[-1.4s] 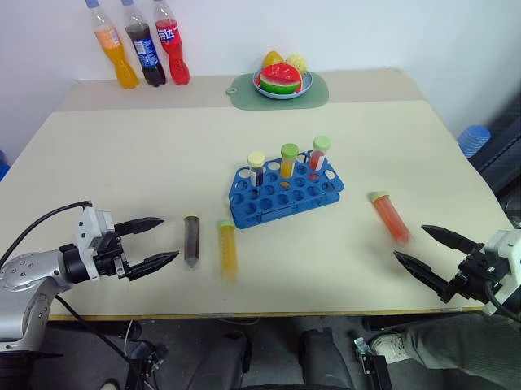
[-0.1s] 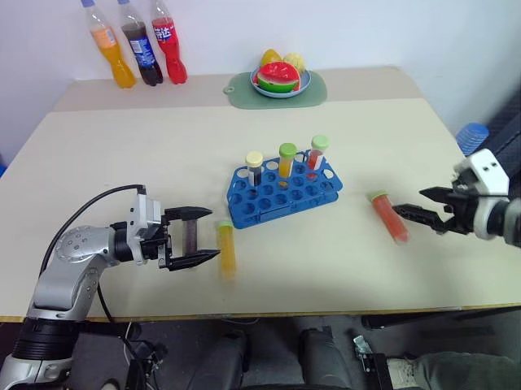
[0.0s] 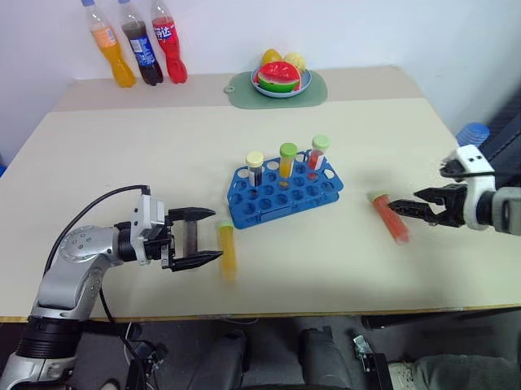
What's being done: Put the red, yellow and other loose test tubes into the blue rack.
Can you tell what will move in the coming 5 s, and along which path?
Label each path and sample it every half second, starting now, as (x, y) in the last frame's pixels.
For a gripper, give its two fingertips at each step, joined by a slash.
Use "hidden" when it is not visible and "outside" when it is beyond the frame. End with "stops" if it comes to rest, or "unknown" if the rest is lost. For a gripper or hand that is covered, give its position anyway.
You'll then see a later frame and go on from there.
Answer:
red test tube with green cap: (390, 218) (379, 200) (368, 182) (328, 151) (320, 160) (313, 166) (317, 173) (320, 175) (320, 175) (322, 176) (327, 177)
left gripper: (217, 212)/(224, 253) (218, 214)/(227, 255) (219, 217)/(229, 257) (222, 205)/(235, 244) (221, 204)/(234, 243) (220, 199)/(234, 236) (214, 177)/(233, 201) (197, 184)/(213, 208) (195, 204)/(213, 217) (199, 216)/(221, 219) (211, 216)/(230, 221)
right gripper: (388, 205)/(413, 193) (369, 188)/(392, 176) (350, 171)/(371, 160) (316, 131)/(340, 127) (310, 144)/(332, 141) (304, 154)/(326, 149) (307, 184)/(333, 169) (285, 210)/(310, 185) (294, 247)/(312, 215) (327, 279)/(339, 241) (334, 273)/(347, 234)

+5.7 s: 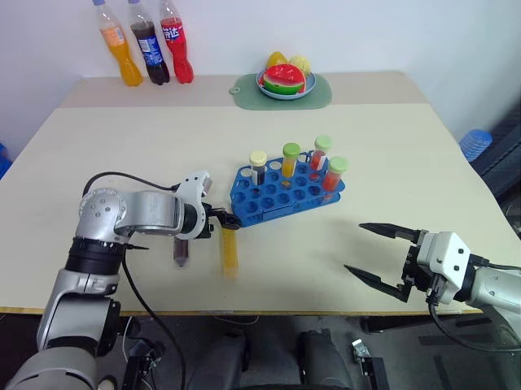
yellow test tube with green cap: (230, 249) (224, 251) (225, 252) (211, 254) (198, 255) (201, 255) (203, 256) (204, 255) (212, 253) (195, 223) (221, 221)
dark brown test tube with cream cap: (181, 240) (176, 242) (176, 242) (175, 243) (177, 242) (179, 241) (180, 241) hidden hidden (169, 243) (170, 243)
left gripper: (228, 215)/(242, 224) (222, 246)/(232, 258) (222, 239)/(231, 247) (237, 203)/(246, 212) (250, 174)/(260, 183) (217, 204)/(226, 205) (210, 232)/(220, 231) (212, 235)/(222, 236) (215, 238)/(226, 244) (203, 209)/(208, 210) (225, 203)/(233, 209)
right gripper: (344, 265)/(358, 225) (344, 267)/(360, 227) (343, 263)/(361, 225) (345, 260)/(362, 222) (349, 261)/(365, 221) (347, 262)/(362, 223) (337, 261)/(348, 223) (336, 261)/(348, 222) (337, 259)/(349, 220) (339, 256)/(352, 218) (345, 258)/(359, 221)

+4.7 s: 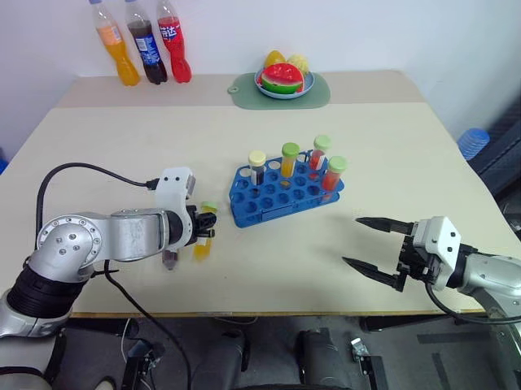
yellow test tube with green cap: (205, 232) (231, 213) (255, 188) (282, 172) (308, 179) (310, 180) (305, 184) (301, 187) stops
dark brown test tube with cream cap: (170, 243) (171, 242) (171, 242) (172, 241) (171, 242) (172, 242) (172, 242) (167, 243) (155, 245) stops
left gripper: (211, 216)/(217, 218) (234, 195)/(244, 204) (255, 167)/(270, 179) (280, 154)/(298, 164) (307, 165)/(324, 173) (309, 166)/(324, 176) (293, 154)/(317, 171) (244, 140)/(271, 156) (172, 192)/(182, 193) (137, 207)/(147, 209) (148, 213)/(165, 213)
right gripper: (342, 258)/(355, 219) (347, 259)/(362, 221) (352, 264)/(369, 227) (359, 271)/(379, 234) (366, 271)/(388, 235) (369, 271)/(392, 236) (365, 268)/(390, 234) (350, 262)/(372, 229) (327, 258)/(345, 227) (309, 255)/(322, 222) (308, 259)/(318, 218)

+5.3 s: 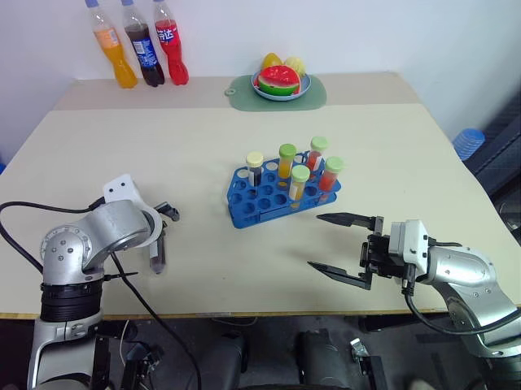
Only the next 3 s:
dark brown test tube with cream cap: (157, 245) (181, 214) (210, 190) (237, 188) (264, 187) (271, 191) (265, 197)
left gripper: (155, 216)/(177, 216) (179, 193)/(199, 196) (206, 174)/(225, 179) (233, 173)/(252, 180) (260, 172)/(278, 181) (256, 177)/(279, 203) (211, 187)/(238, 214)
right gripper: (307, 262)/(316, 216) (308, 261)/(317, 216) (312, 259)/(322, 215) (322, 257)/(333, 214) (331, 254)/(345, 213) (335, 250)/(353, 212) (340, 237)/(365, 210)

